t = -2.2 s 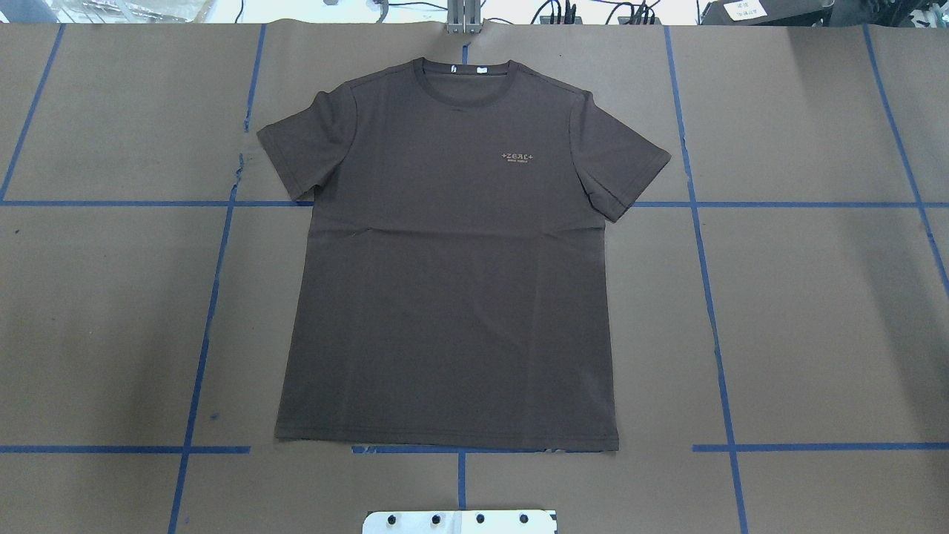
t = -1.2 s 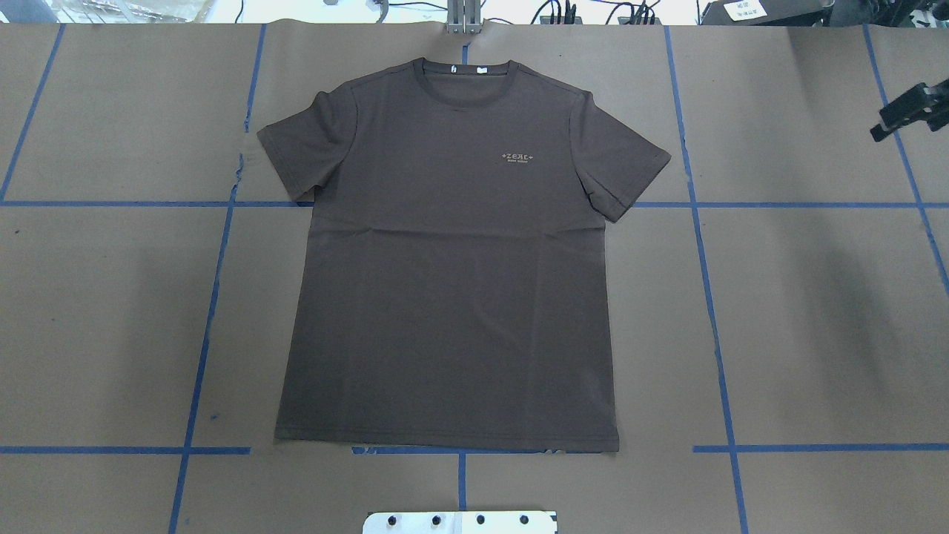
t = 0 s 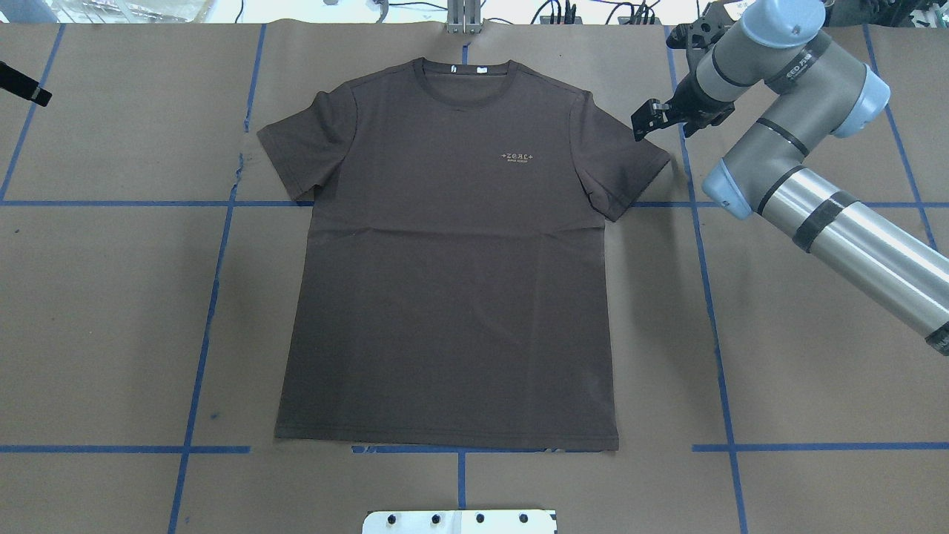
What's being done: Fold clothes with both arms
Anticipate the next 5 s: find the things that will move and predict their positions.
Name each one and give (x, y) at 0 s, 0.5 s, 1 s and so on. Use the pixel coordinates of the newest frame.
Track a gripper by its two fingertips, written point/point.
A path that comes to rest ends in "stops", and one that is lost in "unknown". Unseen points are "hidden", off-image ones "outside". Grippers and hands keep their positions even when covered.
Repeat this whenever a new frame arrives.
robot's left gripper: outside/(46, 100) (2, 69)/(53, 91) (3, 68)/(55, 89) (3, 68)/(55, 89) (4, 67)/(55, 88) (1, 64)/(53, 85) outside/(45, 78) outside/(47, 74) (8, 52)/(62, 68) (115, 77)/(167, 83) (199, 100)/(248, 100)
robot's right gripper: (638, 137)/(683, 133) (635, 153)/(679, 149) (637, 156)/(676, 152) (641, 159)/(666, 157) (644, 156)/(646, 156) (617, 134)/(617, 134) (553, 118)/(554, 118) (517, 135)/(517, 135) (513, 134)/(530, 132) (558, 131)/(610, 133) (622, 151)/(678, 147)

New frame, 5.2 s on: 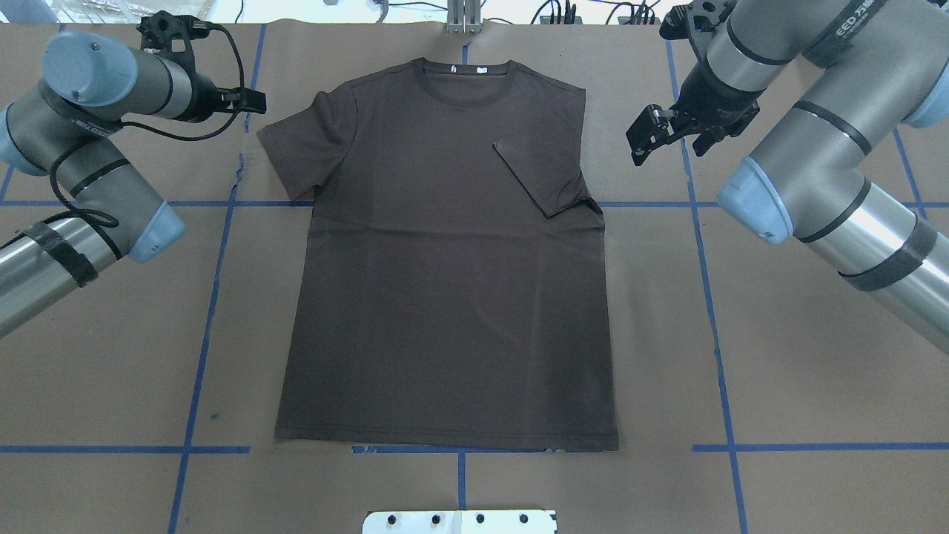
robot's left gripper: (215, 109)/(264, 109) (234, 115)/(282, 115) (243, 125)/(289, 125) (248, 129)/(289, 129) (247, 131)/(288, 131) (253, 132)/(284, 131) (268, 132)/(272, 132) (281, 126)/(282, 126) (351, 128)/(352, 127) (399, 131)/(400, 131) (404, 126)/(406, 125)

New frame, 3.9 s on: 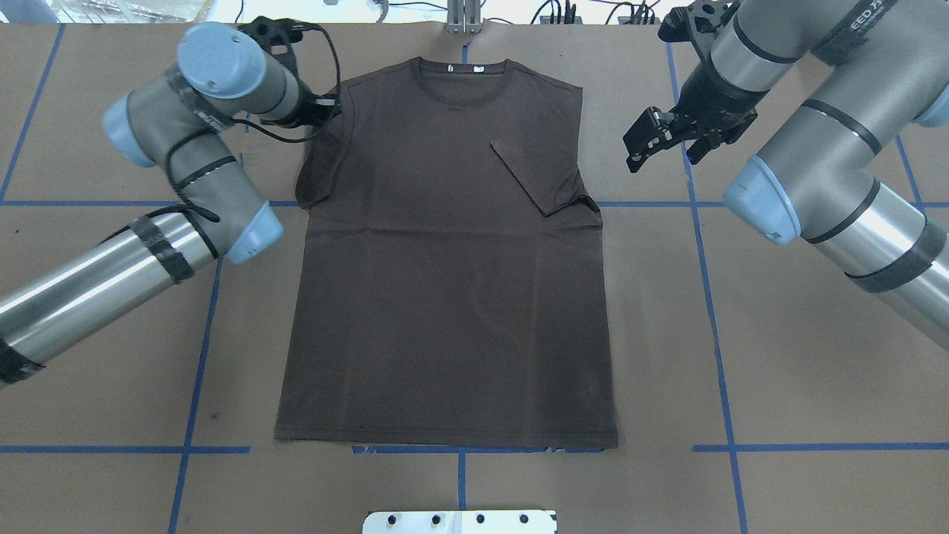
robot's left gripper: (319, 122)/(321, 122) (397, 131)/(398, 131) (403, 128)/(404, 127) (396, 127)/(420, 119) (373, 152)/(420, 139) (314, 173)/(369, 167) (279, 182)/(341, 179) stops
robot's right gripper: (632, 168)/(686, 160) (633, 168)/(688, 160) (632, 168)/(687, 160) (632, 168)/(686, 160) (635, 174)/(693, 168) (612, 261)/(672, 262) (587, 353)/(644, 362) (577, 413)/(634, 423) (577, 438)/(632, 447) (580, 442)/(628, 450) (582, 443)/(622, 450)

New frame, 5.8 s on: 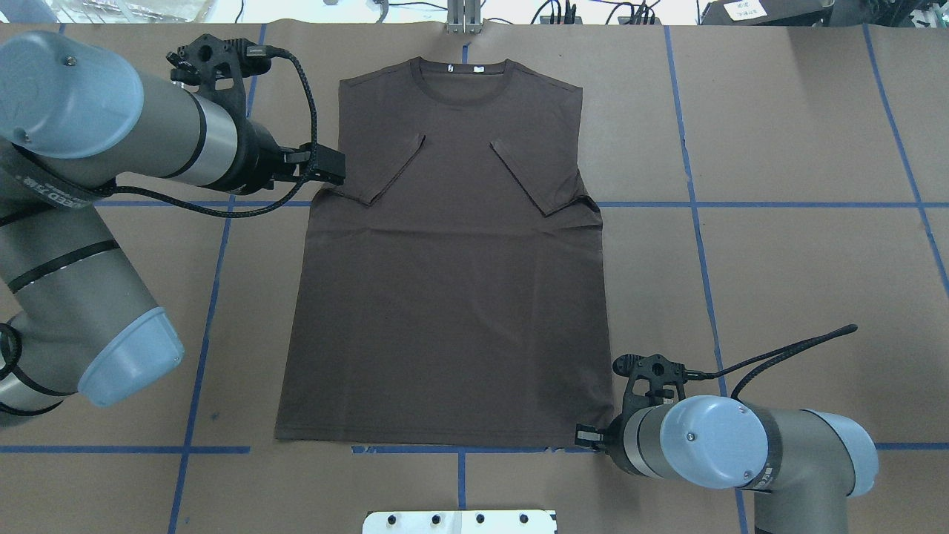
robot's left gripper: (276, 180)/(340, 176) (276, 179)/(340, 176) (274, 179)/(338, 175) (274, 180)/(338, 176) (274, 179)/(339, 175) (274, 179)/(339, 175) (276, 191)/(341, 185) (288, 305)/(349, 285) (265, 399)/(322, 370) (248, 425)/(303, 396) (261, 446)/(313, 418)
robot's right gripper: (598, 443)/(603, 444) (601, 438)/(607, 439) (596, 433)/(620, 437) (599, 433)/(623, 437) (600, 434)/(624, 438) (609, 435)/(611, 435) (607, 421)/(608, 422) (602, 398)/(603, 398) (591, 390)/(593, 390) (590, 383)/(591, 384) (590, 382)/(591, 383)

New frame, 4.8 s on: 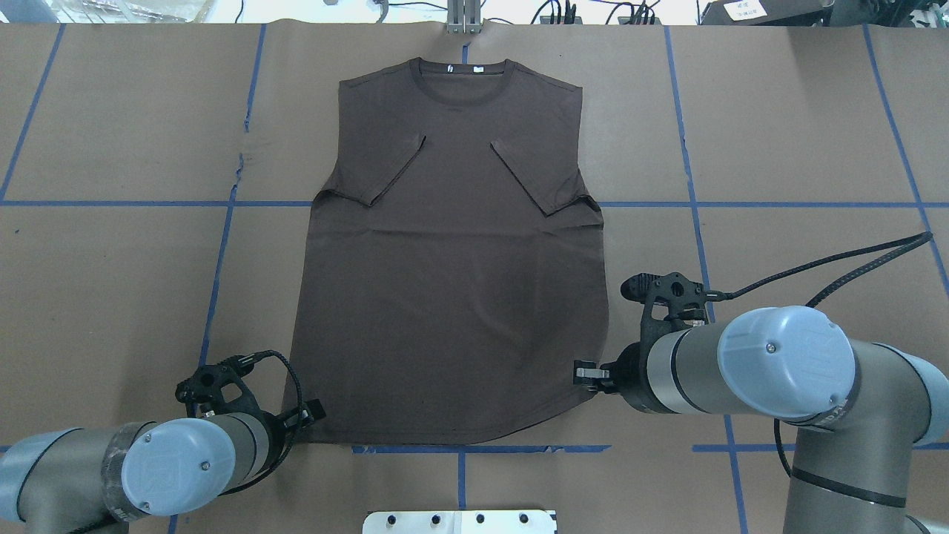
dark brown T-shirt: (451, 258) (451, 258) (451, 258) (451, 258) (451, 258) (454, 262) (457, 295) (458, 307) (455, 265) (452, 230) (453, 214)
robot's left gripper: (258, 443)/(311, 415) (266, 445)/(313, 419) (271, 441)/(307, 422) (283, 435)/(299, 426) (293, 427)/(294, 427) (289, 433)/(289, 433) (280, 484)/(281, 484) (271, 468)/(271, 468) (277, 332)/(278, 332) (270, 223)/(271, 223) (277, 158)/(278, 158)
robot's right gripper: (590, 383)/(591, 383) (590, 382)/(591, 382) (590, 382)/(591, 382) (590, 382)/(591, 382) (591, 382)/(593, 382) (606, 395)/(607, 396) (635, 459)/(636, 459) (638, 439)/(639, 439) (612, 312)/(613, 312) (607, 206)/(608, 206) (596, 142)/(598, 142)

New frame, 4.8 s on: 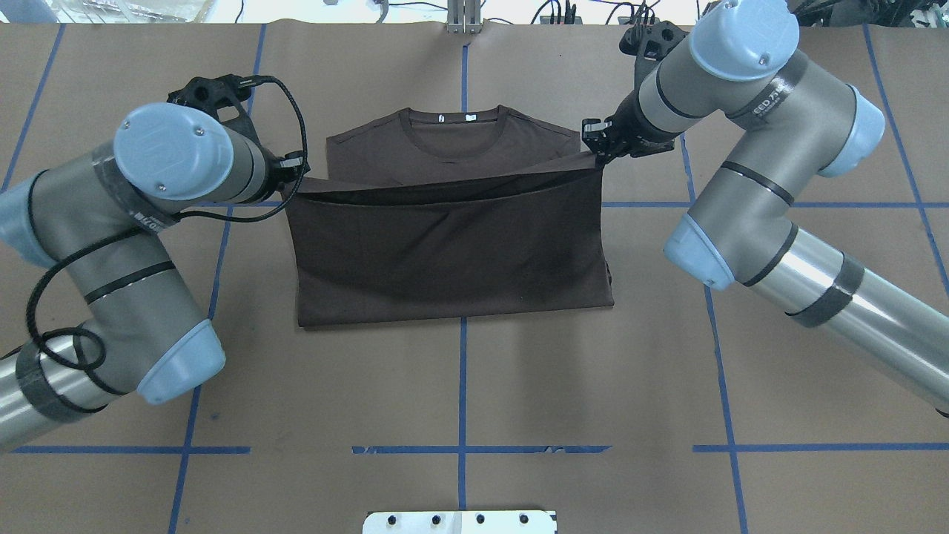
dark brown T-shirt: (452, 220) (453, 205) (455, 190) stops
robot's left gripper: (277, 181)/(278, 180) (275, 128)/(276, 127) (294, 109)/(294, 109) (295, 108)/(296, 107) (306, 101)/(306, 101) (307, 99)/(320, 95) (288, 103)/(337, 85) (293, 100)/(344, 81) stops
robot's right gripper: (600, 159)/(602, 159) (586, 123)/(587, 124) (591, 98)/(593, 98) (603, 87)/(604, 88) (589, 91)/(591, 91) (578, 98)/(586, 99) (568, 122)/(615, 128) (578, 213)/(626, 217) (572, 230)/(608, 232) (572, 229)/(608, 231) (572, 237)/(605, 239)

